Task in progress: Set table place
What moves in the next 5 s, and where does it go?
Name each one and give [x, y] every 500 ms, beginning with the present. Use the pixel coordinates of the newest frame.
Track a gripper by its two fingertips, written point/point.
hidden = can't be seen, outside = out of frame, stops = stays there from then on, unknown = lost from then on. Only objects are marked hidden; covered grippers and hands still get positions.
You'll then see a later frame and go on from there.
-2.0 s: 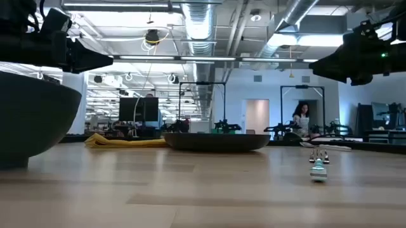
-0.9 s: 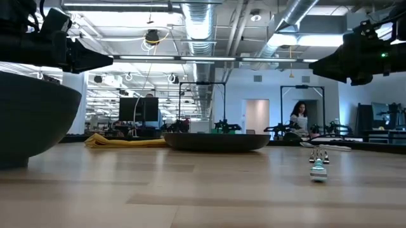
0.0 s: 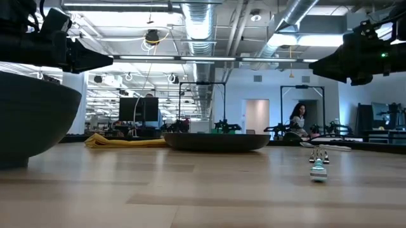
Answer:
dark bowl: [25, 118] [25, 118] [25, 118] [25, 118] [25, 118] [25, 118] [25, 118] [25, 118] [26, 118] [28, 117] [72, 92]
robot's left gripper: [112, 64]/[112, 63] [112, 64]/[112, 63] [112, 64]/[112, 62] [112, 65]/[112, 61] [112, 70]/[110, 66] [104, 74]/[98, 70] [93, 72]/[82, 64] [74, 96]/[58, 90] [58, 119]/[39, 114] [46, 130]/[45, 130] [82, 116]/[82, 116]

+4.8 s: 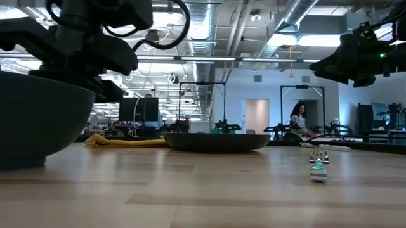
dark bowl: [36, 118] [126, 53] [209, 32] [217, 72] [218, 108] [216, 120] [216, 126] stops
robot's left gripper: [58, 130]/[57, 130] [157, 75]/[157, 75] [205, 49]/[205, 49] [213, 84]/[213, 84] [208, 117]/[208, 117] [203, 123]/[203, 123] [204, 126]/[204, 126] [201, 133]/[201, 133] stops
robot's right gripper: [310, 68]/[316, 74] [310, 68]/[316, 74] [310, 69]/[316, 74] [308, 73]/[314, 78] [307, 79]/[313, 83] stops

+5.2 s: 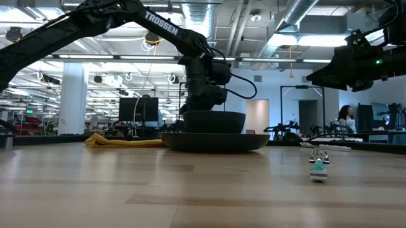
robot's left gripper: [199, 133]/[202, 131] [194, 110]/[198, 108] [219, 60]/[221, 58] [225, 35]/[228, 31] [193, 50]/[195, 46] [169, 70]/[170, 68] [170, 70]/[170, 68] [170, 70]/[170, 68] [168, 77]/[167, 77] [163, 89]/[161, 91] [160, 95]/[157, 96]
robot's right gripper: [307, 79]/[313, 83] [307, 79]/[313, 83] [307, 79]/[313, 83] [307, 79]/[313, 83] [306, 68]/[307, 77] [307, 57]/[307, 72] [312, 37]/[306, 57] [286, 18]/[288, 43] [269, 27]/[290, 54] [288, 73]/[326, 96] [288, 113]/[333, 134]

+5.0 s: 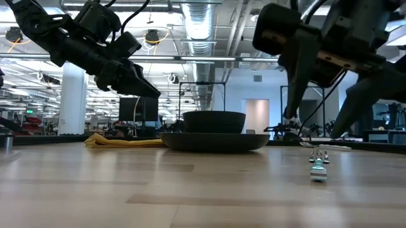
fork with green and white handle: [319, 166] [319, 166] [318, 166] [318, 166] [325, 167] [348, 169] [351, 170] [345, 161] [335, 133] [320, 116] [294, 130]
robot's left gripper: [160, 95]/[157, 96] [159, 96]/[156, 98] [159, 96]/[156, 98] [159, 96]/[156, 98] [159, 96]/[156, 98] [159, 96]/[156, 98] [159, 96]/[156, 98] [159, 96]/[156, 98] [158, 97]/[156, 99] [158, 97]/[155, 99] [155, 102]/[152, 104]
robot's right gripper: [288, 113]/[333, 134] [278, 139]/[326, 159] [291, 149]/[338, 163] [297, 157]/[346, 169] [312, 163]/[339, 169] [335, 168]/[348, 169] [329, 167]/[340, 168] [322, 163]/[332, 165] [328, 128]/[336, 129] [307, 110]/[312, 110] [283, 123]/[287, 123]

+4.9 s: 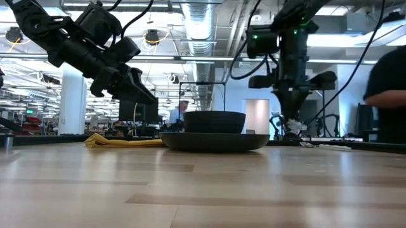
fork with green and white handle: [294, 126] [296, 144] [291, 147] stops
robot's right gripper: [286, 120]/[290, 120] [291, 144]/[296, 144] [288, 147]/[292, 146] [289, 147]/[295, 146] [284, 137]/[294, 137] [295, 102]/[304, 102] [318, 117]/[325, 115] [335, 137]/[344, 135] [339, 147]/[347, 146] [341, 152]/[348, 151] [341, 150]/[345, 149]

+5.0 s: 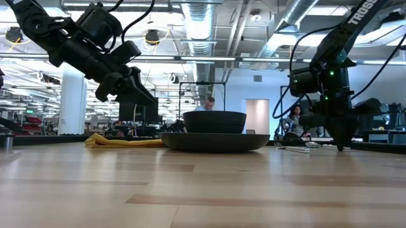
spoon with green and white handle: [328, 147] [295, 122] [250, 65] [241, 60] [239, 84] [235, 90] [230, 96] [226, 100] [221, 99] [219, 98] [218, 99]
robot's right gripper: [341, 150]/[345, 149] [306, 123]/[310, 123] [261, 67]/[264, 69] [256, 57]/[259, 60] [255, 74]/[259, 77] [247, 66]/[251, 70] [239, 83]/[244, 86] [237, 84]/[242, 88] [236, 83]/[242, 87] [230, 80]/[235, 85] [230, 79]/[235, 84]

